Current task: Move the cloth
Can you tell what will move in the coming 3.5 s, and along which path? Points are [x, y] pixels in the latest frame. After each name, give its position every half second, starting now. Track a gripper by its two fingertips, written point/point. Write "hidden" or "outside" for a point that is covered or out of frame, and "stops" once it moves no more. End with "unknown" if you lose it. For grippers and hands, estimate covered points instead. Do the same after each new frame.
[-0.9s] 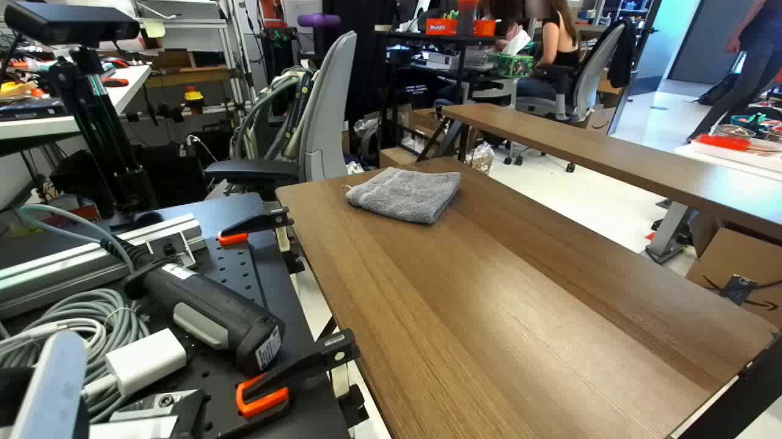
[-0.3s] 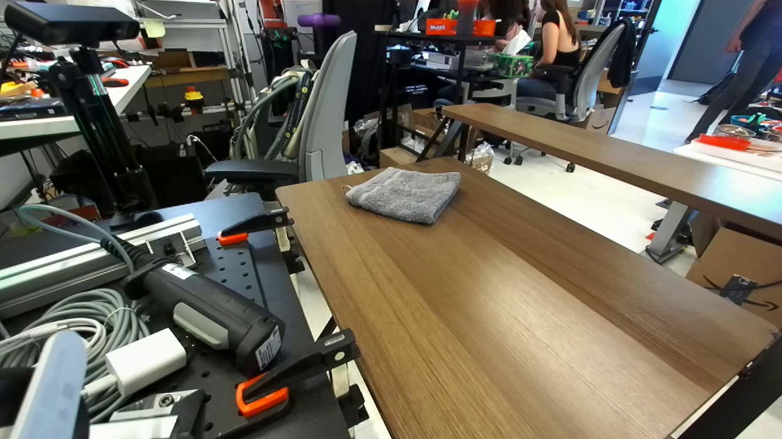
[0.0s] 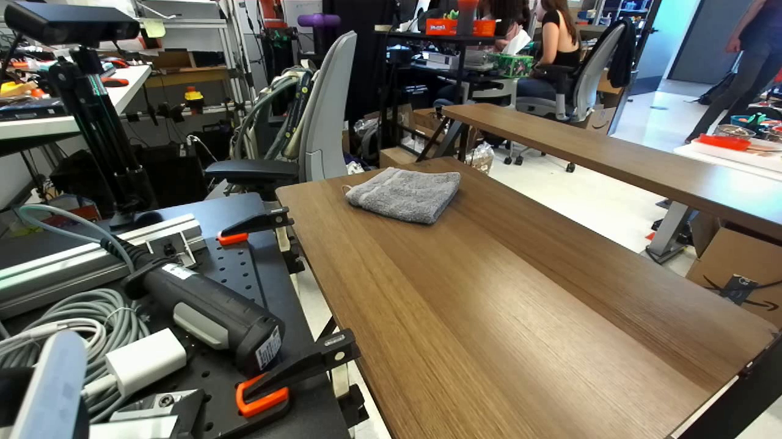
gray folded cloth: [404, 194] [404, 194] [404, 194] [404, 194] [407, 196] [416, 203] [442, 229] [489, 277]
gripper: outside [379, 50]/[348, 40] [393, 123]/[365, 109] [405, 169]/[382, 153] [412, 195]/[391, 178] [428, 211]/[406, 193] [454, 242]/[431, 219] [505, 294]/[478, 260]

